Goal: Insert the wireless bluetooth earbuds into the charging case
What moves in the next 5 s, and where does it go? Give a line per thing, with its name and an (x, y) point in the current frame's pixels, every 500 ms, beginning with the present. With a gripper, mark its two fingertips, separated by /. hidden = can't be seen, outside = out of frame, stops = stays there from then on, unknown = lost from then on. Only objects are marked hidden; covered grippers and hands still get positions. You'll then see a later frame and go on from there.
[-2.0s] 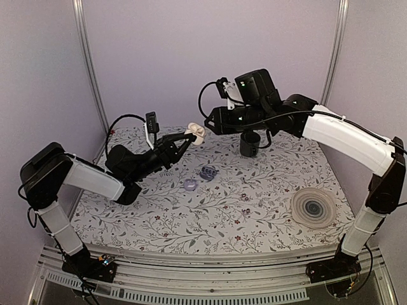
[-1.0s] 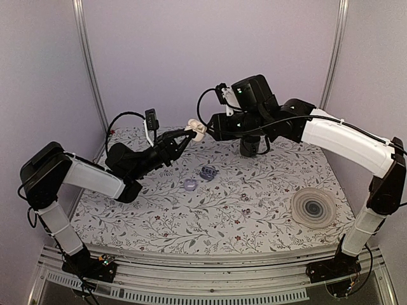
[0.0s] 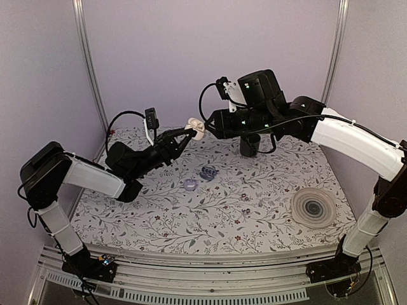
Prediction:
white charging case: (195, 129) (195, 127) (196, 128) (196, 128) (196, 127) (196, 126) (196, 124) (196, 119) (195, 106) (196, 99) (196, 97)
robot's left gripper: (192, 129)/(193, 131) (192, 128)/(193, 129) (193, 128)/(193, 130) (194, 129)/(194, 130) (194, 128)/(194, 130) (194, 127)/(194, 129) (195, 126)/(195, 128) (192, 119)/(191, 121) (192, 106)/(190, 109) (192, 99)/(191, 101) (193, 99)/(192, 101)
robot's right gripper: (205, 126)/(217, 124) (205, 127)/(217, 125) (205, 115)/(218, 112) (202, 120)/(215, 117) (207, 116)/(220, 113) (206, 118)/(218, 115) (208, 124)/(221, 121) (223, 117)/(235, 114) (210, 130)/(216, 125) (207, 106)/(211, 102) (204, 106)/(208, 103)

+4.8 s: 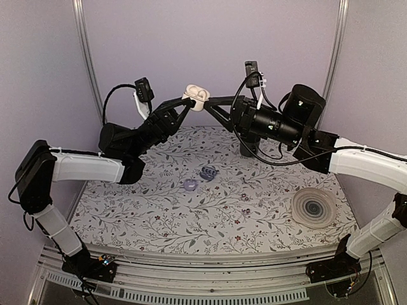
white charging case: (196, 98) (196, 97) (199, 97) (200, 99) (203, 101) (204, 108) (207, 110) (206, 118) (206, 121) (207, 123) (207, 129)
robot's left gripper: (193, 99)/(191, 101) (193, 97)/(191, 100) (196, 99)/(194, 101) (198, 100)/(196, 103) (197, 110)/(192, 114) (187, 107)/(182, 114) (196, 119)/(191, 128) (200, 120)/(196, 127) (203, 124)/(201, 128) (205, 126)/(204, 130) (208, 131)/(206, 136)
robot's right gripper: (205, 104)/(209, 101) (203, 105)/(206, 103) (199, 108)/(202, 105) (199, 107)/(201, 105) (206, 101)/(208, 99) (205, 115)/(207, 113) (207, 118)/(209, 115) (207, 126)/(209, 123) (207, 130)/(208, 127) (207, 132)/(208, 129) (206, 139)/(214, 128)

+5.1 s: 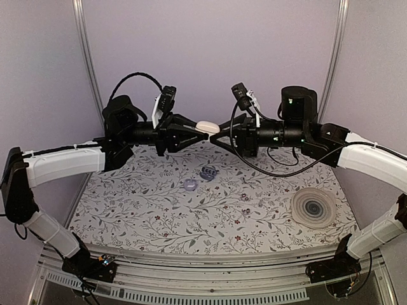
white charging case: (207, 130) (208, 135) (209, 137) (208, 136) (211, 143) (202, 151) (175, 138) (165, 133) (164, 133) (164, 134) (166, 137)
robot's left gripper: (205, 131)/(203, 136) (205, 134)/(203, 139) (207, 137)/(205, 142) (206, 137)/(205, 143) (209, 147)/(208, 153) (200, 154)/(200, 159) (171, 140)/(174, 144) (163, 137)/(166, 141) (162, 137)/(165, 141) (162, 138)/(165, 142) (164, 140)/(166, 144)
robot's right gripper: (211, 139)/(217, 130) (214, 138)/(219, 131) (215, 138)/(217, 134) (212, 134)/(214, 133) (209, 132)/(213, 132) (211, 120)/(218, 121) (209, 150)/(219, 148) (213, 192)/(221, 190) (209, 188)/(217, 186) (211, 192)/(217, 190) (211, 192)/(215, 191)

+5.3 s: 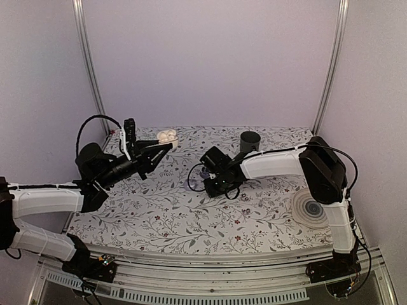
white charging case: (168, 140) (174, 152) (172, 149) (170, 148) (168, 146) (166, 145) (164, 144) (162, 143) (162, 142) (162, 142) (164, 144)
robot's left gripper: (166, 143)/(168, 146) (172, 155)/(175, 158) (171, 153)/(173, 155) (167, 151)/(169, 154) (166, 150)/(168, 153) (163, 148)/(165, 151) stops
robot's right gripper: (212, 191)/(215, 190) (218, 181)/(222, 180) (215, 180)/(222, 179) (216, 187)/(224, 188) (213, 187)/(220, 189) (213, 190)/(220, 192) (212, 190)/(216, 191) (207, 190)/(216, 190) (210, 190)/(216, 189) (212, 190)/(216, 190) (216, 189)/(220, 189)

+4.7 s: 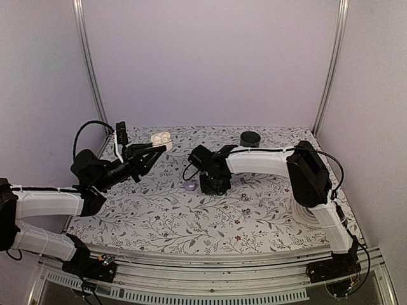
white charging case: (162, 142) (166, 147) (172, 147) (182, 139) (188, 130) (193, 126) (194, 125) stops
robot's left gripper: (160, 146)/(162, 149) (163, 150)/(165, 152) (172, 154)/(175, 155) (182, 142)/(185, 144) (188, 132)/(192, 134) (194, 129)/(199, 131) (195, 127)/(199, 129) stops
robot's right gripper: (212, 190)/(216, 190) (218, 181)/(222, 181) (214, 136)/(218, 137) (201, 115)/(206, 116) (194, 105)/(199, 107) (188, 108)/(193, 109) (189, 112)/(194, 112) (190, 109)/(195, 110) (189, 112)/(194, 113) stops

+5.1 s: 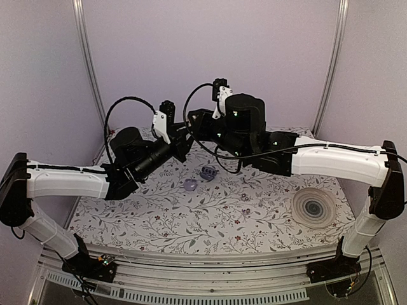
white charging case: (193, 122) (194, 122) (194, 124) (194, 128) (201, 142) (205, 147) (209, 146) (209, 149) (207, 148) (189, 147) (172, 146)
white earbud: hidden hidden hidden (198, 128) (205, 143) (209, 149) (213, 147) hidden hidden hidden hidden
robot's left gripper: (195, 124)/(200, 127) (195, 124)/(200, 127) (193, 126)/(198, 129) (192, 133)/(195, 137) (198, 146)/(200, 151) (202, 150)/(204, 157) (205, 149)/(208, 156) (204, 149)/(206, 155) (205, 148)/(207, 154) (203, 149)/(204, 153) (168, 152)/(171, 151)
robot's right gripper: (189, 115)/(195, 116) (188, 115)/(198, 116) (190, 113)/(204, 115) (211, 103)/(224, 106) (228, 107)/(236, 109) (222, 120)/(226, 123) (213, 136)/(215, 139) (217, 135)/(218, 137) (213, 132)/(217, 133) (208, 140)/(214, 139) (229, 155)/(237, 155)

